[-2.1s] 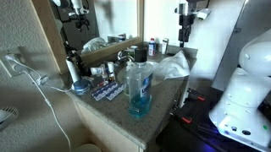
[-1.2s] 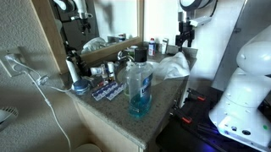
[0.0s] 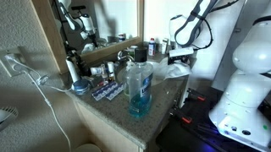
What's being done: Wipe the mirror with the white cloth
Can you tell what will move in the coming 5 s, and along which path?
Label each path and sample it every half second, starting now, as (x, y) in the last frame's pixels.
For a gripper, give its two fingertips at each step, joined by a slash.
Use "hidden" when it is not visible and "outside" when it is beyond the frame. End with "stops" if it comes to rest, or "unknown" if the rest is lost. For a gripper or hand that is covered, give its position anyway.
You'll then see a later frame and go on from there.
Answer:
white cloth: (172, 69) (171, 68) (166, 65) (160, 49) (147, 26) (129, 12) (118, 9) (111, 11) (112, 9) (117, 8) (119, 14)
gripper: (182, 67)/(175, 68) (177, 67)/(177, 67) (168, 62)/(168, 62) (162, 46)/(162, 46) (150, 20)/(150, 20) (129, 1)/(128, 1) outside (110, 2)/(110, 1) outside outside (119, 5)/(119, 5)

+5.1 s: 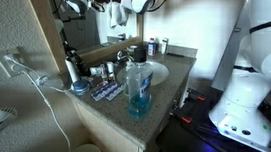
white cloth: (119, 14) (112, 23) (104, 29) (99, 28) (97, 21) (98, 12) (110, 5) (113, 6) (115, 16) (112, 27) (108, 28)
gripper: (119, 5)/(118, 5) (112, 17)/(111, 16) (101, 24)/(101, 24) (95, 22)/(95, 22) (93, 17)/(93, 17) (95, 3)/(94, 2) outside outside (115, 6)/(115, 6) (112, 21)/(111, 21) (106, 22)/(106, 22)

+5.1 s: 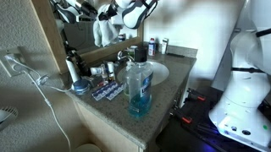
white cloth: (107, 28) (105, 19) (111, 9) (120, 7) (134, 6) (148, 10) (163, 20) (174, 32) (177, 42) (175, 54) (173, 62)
gripper: (106, 21)/(106, 21) (104, 9)/(103, 9) outside outside outside (148, 1)/(148, 1) (167, 10)/(166, 10) (173, 28)/(173, 28) (177, 38)/(176, 38) (180, 44)/(176, 44) (186, 42)/(174, 42)

